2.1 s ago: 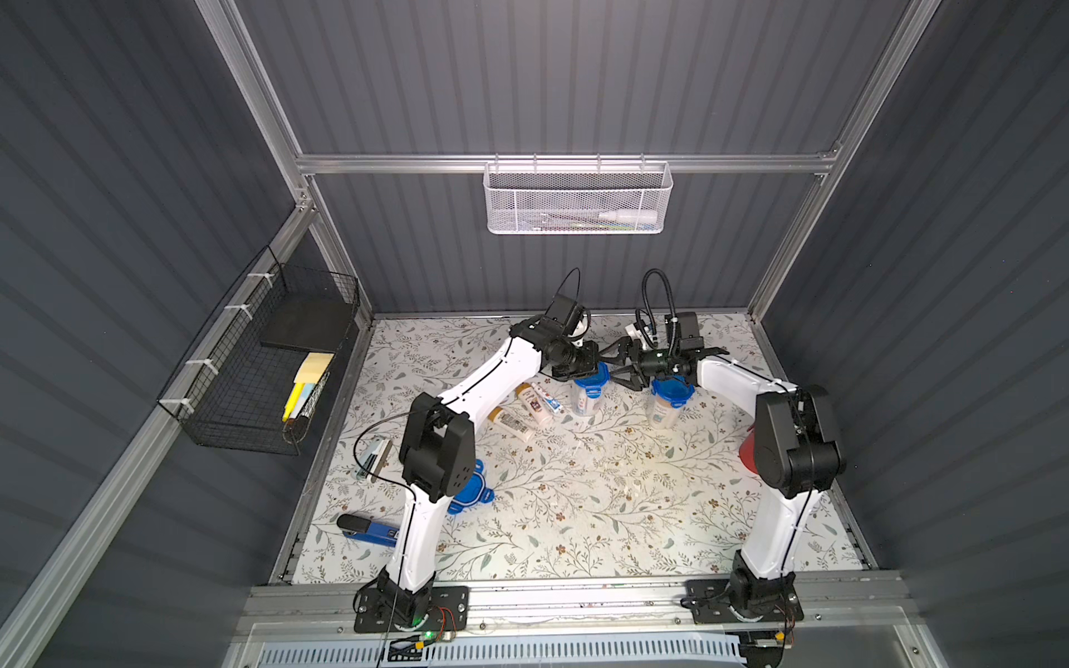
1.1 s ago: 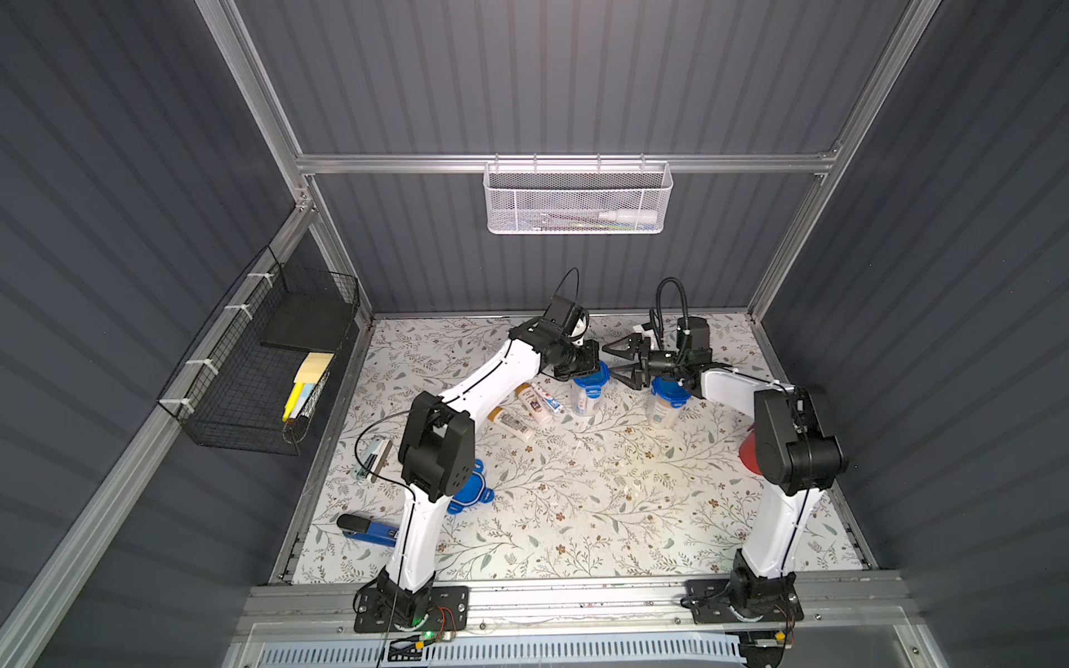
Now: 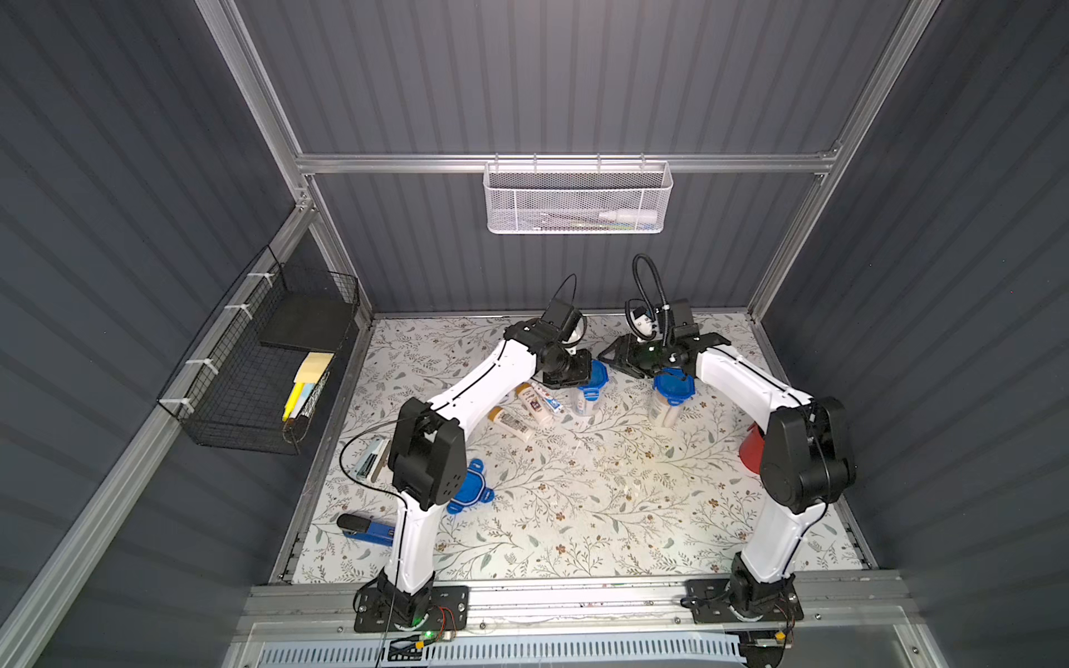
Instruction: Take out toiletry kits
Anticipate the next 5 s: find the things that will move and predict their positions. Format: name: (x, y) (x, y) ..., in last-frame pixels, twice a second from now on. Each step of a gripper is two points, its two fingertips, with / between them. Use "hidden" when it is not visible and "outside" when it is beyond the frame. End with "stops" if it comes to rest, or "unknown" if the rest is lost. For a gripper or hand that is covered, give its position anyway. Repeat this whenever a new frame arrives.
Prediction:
robot's left gripper: (586, 381)/(587, 381) (570, 401)/(570, 401) (572, 380)/(572, 380) (590, 354)/(590, 354) (600, 372)/(600, 372) stops
robot's right gripper: (599, 358)/(611, 365) (586, 347)/(592, 349) (601, 359)/(608, 361) (613, 377)/(622, 382) (600, 382)/(605, 392) (598, 379)/(604, 392) (599, 380)/(603, 391) (601, 380)/(605, 391) (602, 371)/(608, 382) (601, 389)/(607, 396) (595, 387)/(599, 393)

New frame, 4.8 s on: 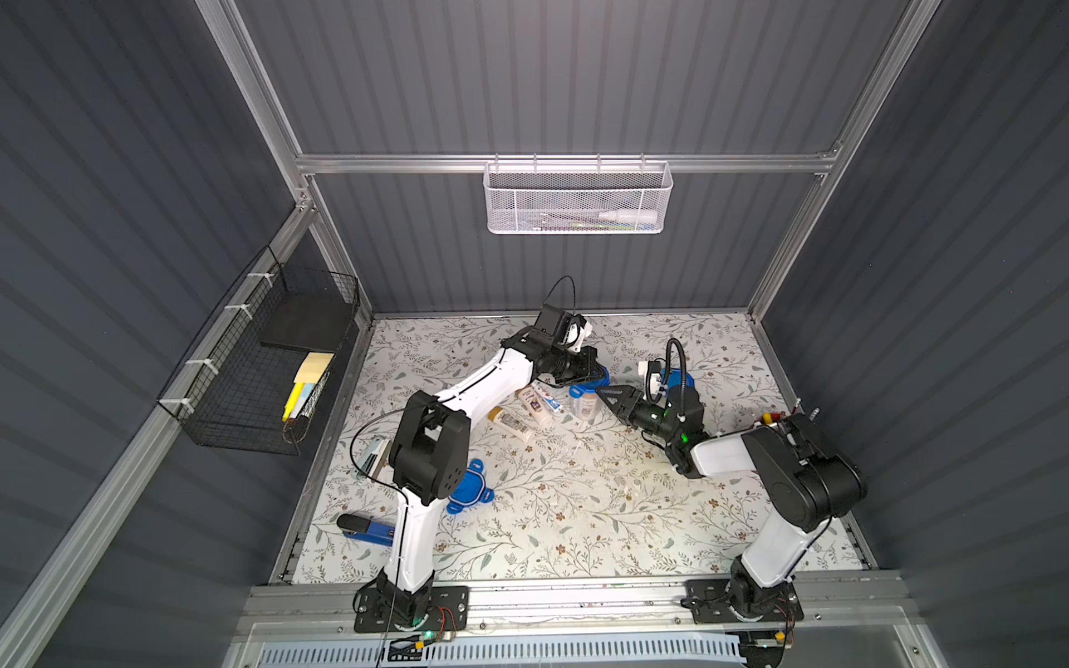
robot's left gripper: (601, 376)/(602, 376) (599, 377)/(599, 377) (599, 378)/(599, 378) (597, 378)/(597, 378) (591, 359)/(602, 356) (563, 380)/(572, 377) (558, 397)/(578, 389) (568, 391)/(577, 387) (572, 384)/(573, 384) (573, 384)/(573, 384) (578, 368)/(578, 368)
robot's right gripper: (597, 389)/(602, 396) (597, 384)/(600, 390) (598, 383)/(601, 391) (609, 362)/(609, 366) (611, 346)/(619, 348) (578, 364)/(583, 363) (575, 366)/(580, 365) (583, 362)/(588, 362) (579, 363)/(585, 363) (580, 362)/(586, 362) (586, 361)/(597, 361)

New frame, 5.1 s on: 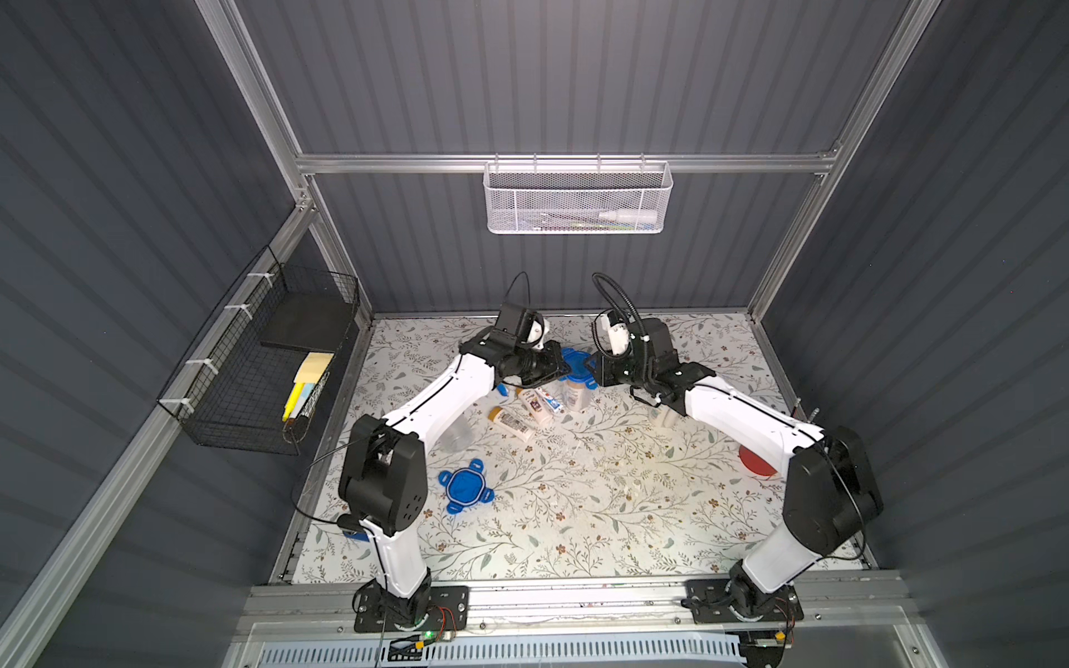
blue clip lid: (578, 367) hidden (580, 366) (580, 366) (577, 367) (577, 365) (577, 364) (575, 361) (573, 358) (578, 359) (611, 375)
robot's left gripper: (568, 369)/(570, 368) (484, 376)/(486, 374) (488, 376)/(490, 373) (489, 377)/(492, 374) (491, 379)/(494, 375) (492, 383)/(498, 376) (495, 373)/(501, 364) stops
robot's right gripper: (584, 363)/(595, 361) (547, 389)/(560, 377) (552, 383)/(562, 373) (558, 378)/(560, 375) (575, 355)/(579, 353) (555, 398)/(566, 386) (554, 388)/(561, 379) (556, 377)/(558, 374) (554, 371)/(555, 370) (558, 356)/(559, 355) (600, 334)/(601, 333)

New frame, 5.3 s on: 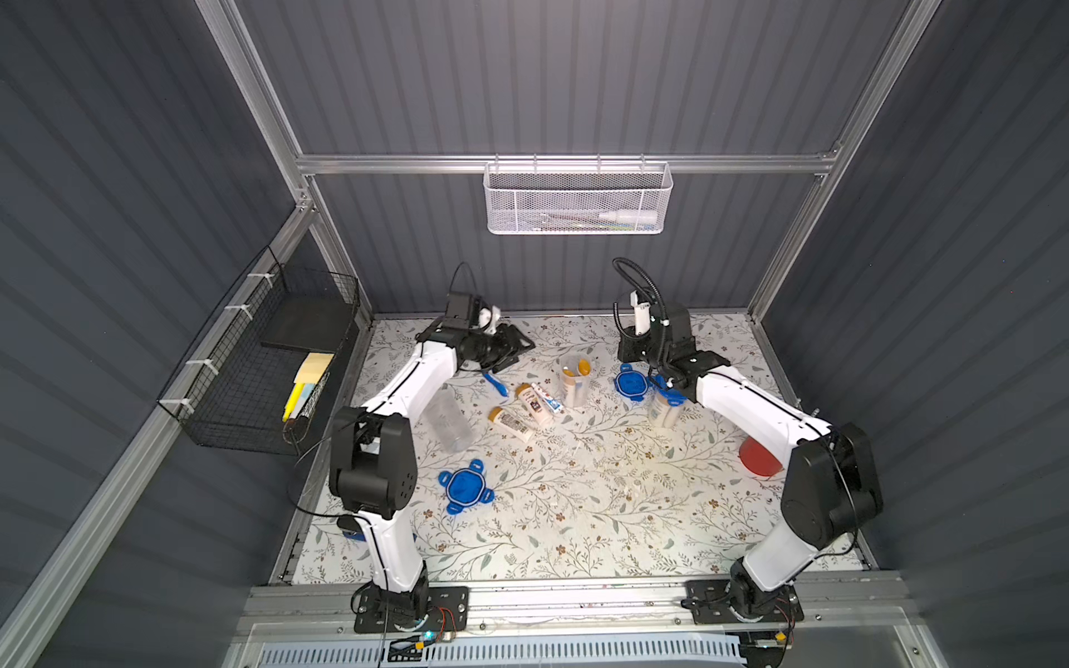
robot's left gripper: (520, 357)/(536, 345) (557, 366)/(581, 363) (563, 364)/(589, 362) (554, 344)/(582, 342) (548, 357)/(567, 354) (558, 367)/(568, 365) (558, 371)/(562, 370) (547, 369)/(550, 367) (552, 367)/(554, 364) (549, 362)/(550, 358) (538, 386)/(552, 369)
robot's right gripper: (620, 332)/(622, 332) (618, 352)/(622, 353) (612, 358)/(617, 358) (613, 357)/(618, 357) (612, 362)/(618, 363) (612, 362)/(618, 363) (597, 368)/(618, 369) (592, 379)/(621, 361) (570, 406)/(600, 377) (564, 388)/(585, 365) (578, 408)/(597, 390)

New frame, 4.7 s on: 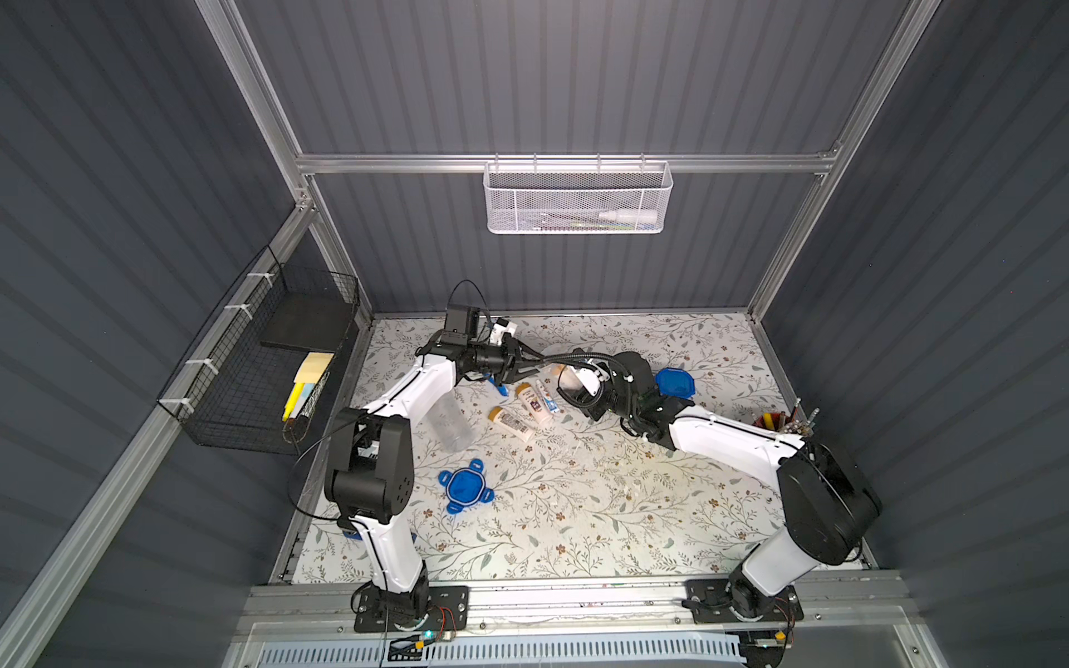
clear plastic container: (571, 382) (588, 397) (598, 426) (585, 434) (595, 447) (608, 423) (589, 371) stops
small bottle with orange cap: (565, 381) (583, 396) hidden hidden (508, 427) stops
robot's left gripper: (546, 368)/(549, 361) (514, 383)/(536, 364) (496, 374)/(523, 355) (495, 380)/(523, 361) (494, 380)/(522, 361) (492, 379)/(521, 360) (490, 382)/(519, 363) (492, 384)/(523, 365) (571, 374)/(606, 367) (582, 386)/(619, 381) (577, 380)/(614, 375)
robot's right gripper: (567, 390)/(583, 371) (584, 423)/(604, 407) (583, 446)/(607, 434) (566, 457)/(590, 441) (579, 477)/(604, 463) (591, 413)/(618, 404) (571, 367)/(599, 362) (563, 360)/(598, 358) (642, 336)/(684, 341) (650, 379)/(692, 384) (654, 376)/(697, 380)

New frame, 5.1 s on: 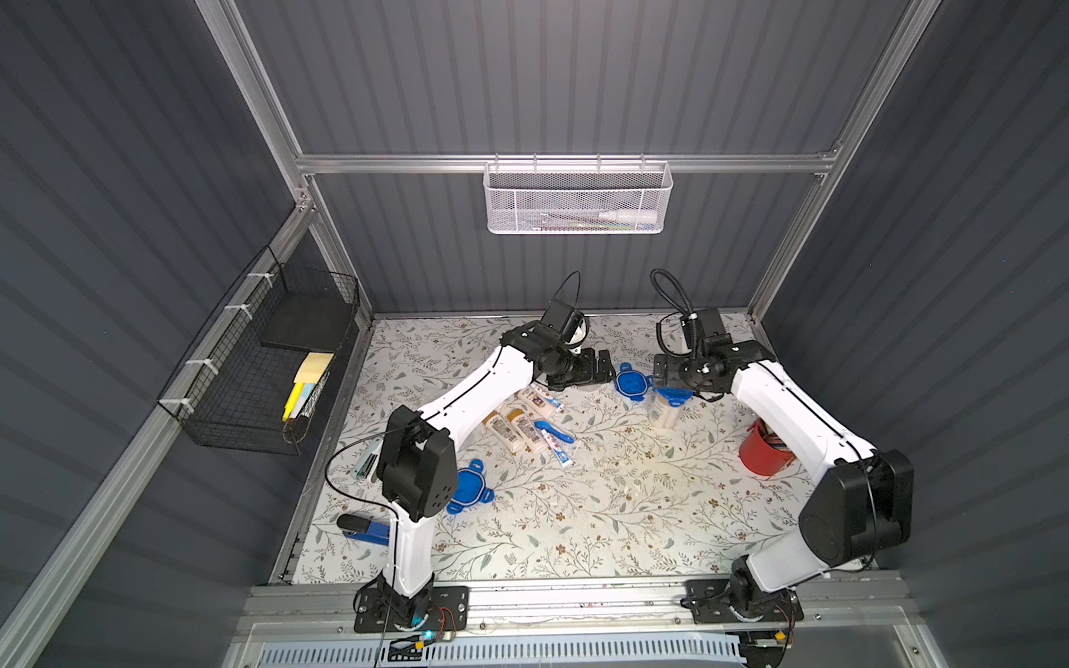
clear container with blue lid: (670, 396) (668, 396) (665, 396) (628, 396) (601, 395) stops
robot's left gripper: (576, 380)/(614, 374) (572, 384)/(609, 378) (567, 383)/(604, 377) (548, 374)/(584, 364) (533, 378)/(569, 367) (529, 373)/(566, 362) (593, 363)/(595, 363) (601, 385)/(601, 385) stops
robot's right gripper: (657, 375)/(700, 378) (653, 386)/(696, 388) (650, 384)/(689, 386) (613, 391)/(651, 389) (573, 389)/(612, 381) (573, 376)/(614, 372) (621, 371)/(637, 379) (610, 363)/(622, 383) (603, 362)/(608, 382) stops

